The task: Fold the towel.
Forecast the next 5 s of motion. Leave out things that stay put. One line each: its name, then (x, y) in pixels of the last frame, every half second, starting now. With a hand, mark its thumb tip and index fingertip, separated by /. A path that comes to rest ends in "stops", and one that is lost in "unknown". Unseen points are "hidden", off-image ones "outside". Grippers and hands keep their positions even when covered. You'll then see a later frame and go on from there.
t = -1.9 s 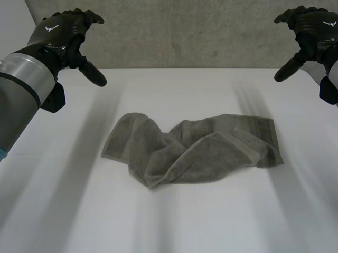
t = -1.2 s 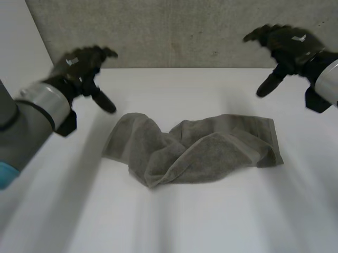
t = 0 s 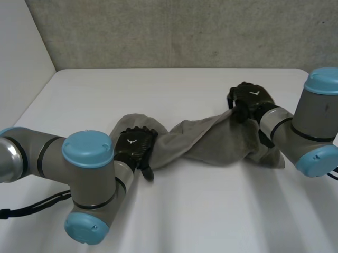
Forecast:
grey towel: (195, 141) (201, 139) (203, 140) (187, 34) (182, 110) (185, 122) (186, 129) stops
left hand: (151, 179)/(156, 135) (147, 156)/(150, 139) (125, 140)/(130, 123) outside (113, 125)/(121, 84) (111, 144)/(117, 103) (107, 156)/(113, 120) (101, 160)/(109, 133) (96, 164)/(105, 145) (93, 167)/(103, 148) (91, 170)/(101, 151)
right hand: (237, 119)/(230, 106) (253, 119)/(247, 107) (256, 143)/(243, 129) outside (248, 128)/(233, 92) (252, 161)/(236, 119) (260, 174)/(245, 136) (274, 157)/(264, 135) (284, 144)/(278, 133) (280, 150)/(273, 127) (275, 155)/(268, 122)

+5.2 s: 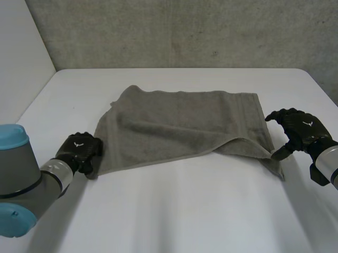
grey towel: (184, 128) (184, 128) (184, 128) (184, 128) (183, 128) (183, 128) (183, 127) (184, 126) (190, 122) (202, 114) (212, 120)
left hand: (90, 171)/(100, 153) (92, 173)/(104, 153) (93, 172)/(105, 151) (88, 172)/(99, 152) (87, 171)/(96, 155) (84, 165)/(91, 150) (77, 153)/(84, 137) (71, 141)/(77, 125) (68, 131)/(74, 114) (73, 116)/(81, 98) (81, 109)/(91, 92)
right hand: (274, 158)/(266, 120) (273, 158)/(265, 120) (273, 158)/(265, 120) (273, 158)/(264, 120) (272, 158)/(263, 120) (273, 158)/(265, 126) (276, 158)/(269, 137) (279, 158)/(273, 148) (306, 127)/(298, 95) outside (316, 63)/(306, 23)

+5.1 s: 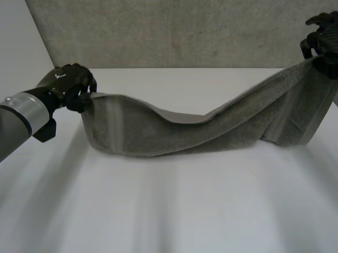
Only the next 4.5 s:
grey towel: (214, 121) (210, 134) (205, 148) (202, 144) (200, 141) (199, 139) (198, 141) (198, 141) (201, 141) (227, 144)
left hand: (83, 108)/(93, 91) (72, 113)/(83, 95) (82, 123)/(92, 109) (99, 117)/(108, 105) (104, 116)/(111, 100) (105, 118)/(111, 96) (109, 125)/(117, 84) (99, 167)/(116, 130) (99, 166)/(115, 129) (98, 163)/(113, 126)
right hand: (316, 63)/(306, 23) (317, 110)/(303, 71) (306, 135)/(288, 103) (291, 120)/(279, 94) (283, 118)/(273, 89) (278, 121)/(268, 88) (290, 123)/(267, 85) (299, 173)/(278, 135) (309, 153)/(299, 138) outside

